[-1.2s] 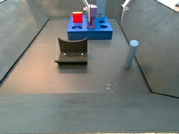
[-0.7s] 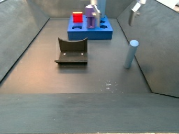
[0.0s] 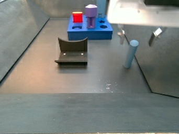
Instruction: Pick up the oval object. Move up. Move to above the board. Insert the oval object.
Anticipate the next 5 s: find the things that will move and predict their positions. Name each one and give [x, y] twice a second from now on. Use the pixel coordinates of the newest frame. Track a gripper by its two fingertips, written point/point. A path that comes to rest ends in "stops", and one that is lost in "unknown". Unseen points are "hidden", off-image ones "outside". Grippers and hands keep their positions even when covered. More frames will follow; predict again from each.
light blue oval peg: [131, 54] [131, 54] [132, 54] [134, 54] [135, 56] [137, 47] [139, 38] [143, 23] [148, 6] [149, 2] hidden
gripper: [123, 43]/[148, 44] [120, 48]/[144, 50] [122, 52]/[144, 55] [129, 52]/[139, 54] [130, 54]/[140, 56] [130, 49]/[141, 50] [132, 39]/[144, 41] [138, 19]/[150, 22] outside/[158, 0] outside outside

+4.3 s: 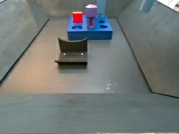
light blue oval peg: [149, 2] hidden hidden hidden hidden hidden hidden hidden hidden hidden [88, 0]

